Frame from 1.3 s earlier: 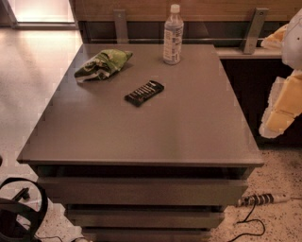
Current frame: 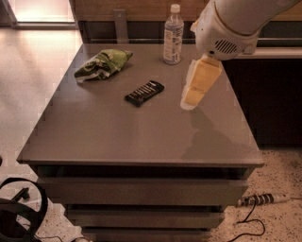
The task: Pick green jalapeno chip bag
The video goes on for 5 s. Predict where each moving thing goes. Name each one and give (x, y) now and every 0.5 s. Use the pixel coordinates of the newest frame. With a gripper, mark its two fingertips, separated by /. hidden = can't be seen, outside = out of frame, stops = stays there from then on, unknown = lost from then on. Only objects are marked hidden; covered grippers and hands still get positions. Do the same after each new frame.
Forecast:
green jalapeno chip bag: (103, 65) (103, 65) (103, 65) (103, 65) (103, 65) (103, 65) (103, 65) (102, 65) (99, 65) (97, 62) (96, 61)
robot gripper: (187, 107)/(192, 28) (167, 94)/(175, 25) (147, 80)/(158, 22) (137, 79)/(147, 25) (125, 79)/(134, 30) (115, 80)/(123, 36) (108, 83)/(115, 42) (101, 86)/(108, 47) (98, 84)/(103, 49) (98, 75)/(101, 59) (98, 71)/(100, 62)

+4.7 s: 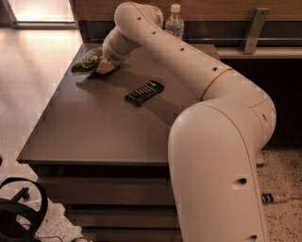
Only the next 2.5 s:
green jalapeno chip bag: (97, 61) (96, 61) (91, 55) (84, 43) (78, 29) (84, 20)
robot gripper: (98, 71)/(101, 62) (98, 71)/(100, 62) (94, 64)/(96, 56) (89, 53)/(91, 44) (85, 40)/(88, 31) (91, 32)/(94, 24)

